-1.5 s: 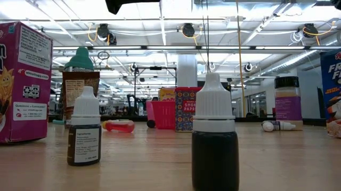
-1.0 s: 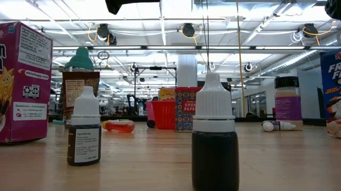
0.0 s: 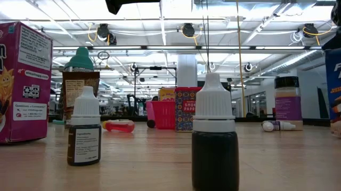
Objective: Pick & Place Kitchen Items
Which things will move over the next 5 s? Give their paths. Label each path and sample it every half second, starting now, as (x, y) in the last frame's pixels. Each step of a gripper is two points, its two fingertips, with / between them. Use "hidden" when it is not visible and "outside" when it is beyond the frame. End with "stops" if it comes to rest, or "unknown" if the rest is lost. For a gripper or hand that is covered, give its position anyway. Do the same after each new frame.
blue Frosted Flakes cereal box: (339, 93) (339, 92) (339, 90) (322, 65) (267, 40) (230, 50) (215, 63) (203, 75) (194, 86) (194, 92) (194, 98)
robot's left gripper: outside outside outside outside outside (165, 3)/outside (166, 2)/outside (168, 8)/outside (170, 10)/outside stops
robot's right gripper: outside/(326, 55) outside/(330, 76) (339, 74)/(338, 75) (306, 40)/(306, 40) (255, 22)/(255, 22) (226, 32)/(226, 32) (206, 49)/(206, 49) (197, 62)/(197, 62) (195, 69)/(195, 69) (197, 79)/(197, 79) (197, 80)/(198, 81)

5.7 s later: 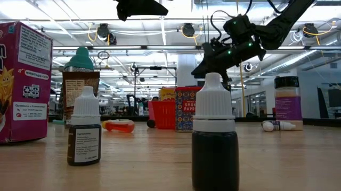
robot's right gripper: (192, 75)/(195, 78) (199, 56)/(199, 60) (233, 46)/(228, 52) (258, 58)/(252, 63) (272, 61)/(266, 67) (273, 71)/(269, 76) (276, 76)/(273, 83) (280, 77)/(275, 87) (283, 82)/(277, 93) (283, 88)/(278, 97) (275, 88)/(271, 95)

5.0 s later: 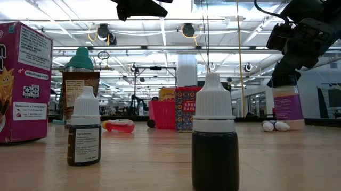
garlic powder jar with purple label: (287, 103) (298, 103) (304, 103) (309, 103) stops
robot's left gripper: (168, 13)/outside (168, 13)/outside (169, 16)/(175, 3) (169, 19)/(176, 6) (169, 18)/(177, 4) (171, 14)/(179, 0) (171, 14)/(178, 0) (172, 16)/(179, 3) stops
robot's right gripper: (275, 88)/(271, 95) (282, 81)/(278, 88) (300, 78)/(294, 86) (307, 70)/(300, 78) (333, 67)/(325, 74) (333, 62)/(325, 70) (339, 54)/(324, 69) (322, 58)/(307, 67) (317, 78)/(303, 80) (318, 79)/(305, 82) (320, 78)/(304, 82)

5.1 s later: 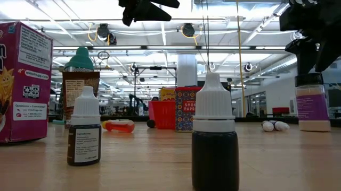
garlic powder jar with purple label: (312, 102) (312, 103) (312, 103) (311, 103) (309, 102) (313, 102) (313, 102) (275, 87) (237, 72) (210, 73) (200, 80)
robot's right gripper: (319, 77)/(303, 82) (319, 73)/(305, 77) (317, 80)/(304, 83) (314, 81)/(301, 83) (312, 76)/(297, 81) (314, 80)/(298, 84) (316, 92)/(303, 93) (292, 67)/(283, 70) (239, 53)/(234, 57) (208, 64)/(206, 68) (202, 75)/(201, 78)

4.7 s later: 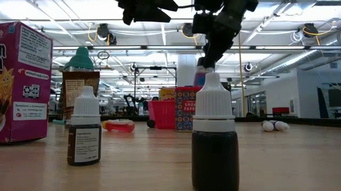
red plastic basket: (185, 115) (185, 115) (194, 115) stops
robot's left gripper: (171, 19)/(178, 8) (171, 20)/(178, 10) (170, 21)/(177, 12) (169, 24)/(176, 14) stops
robot's right gripper: (205, 71)/(203, 75) (201, 76)/(199, 79) (194, 86)/(194, 88) (195, 71)/(195, 75) (204, 61)/(199, 68) (207, 78)/(201, 84) (202, 84)/(197, 89) (201, 87)/(196, 92) (199, 93)/(194, 97) (195, 88)/(191, 91) (198, 90)/(193, 95)

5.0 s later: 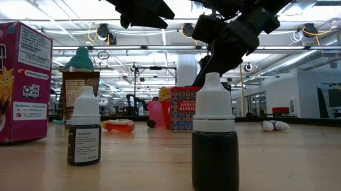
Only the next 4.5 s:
smoked paprika tin: (186, 109) (187, 109) (189, 100) (194, 78) (200, 80) (207, 93) (209, 105) hidden hidden hidden
red plastic basket: (194, 115) (197, 115) (197, 115) (197, 115) (198, 115) (200, 115) stops
robot's left gripper: (168, 26)/(175, 17) (168, 26)/(175, 17) (168, 27)/(174, 18) (168, 27)/(174, 18) (167, 28)/(174, 19) (167, 28)/(174, 19) (167, 28)/(174, 19) (167, 28)/(174, 19) (142, 55)/(146, 56) (110, 58)/(109, 58)
robot's right gripper: (198, 90)/(193, 95) (194, 99)/(191, 101) (192, 83)/(189, 88) (199, 56)/(198, 59) (203, 76)/(204, 77) (210, 89)/(210, 89) (212, 94)/(213, 94) (207, 87)/(208, 89) (206, 79)/(208, 82) (207, 79)/(208, 82)

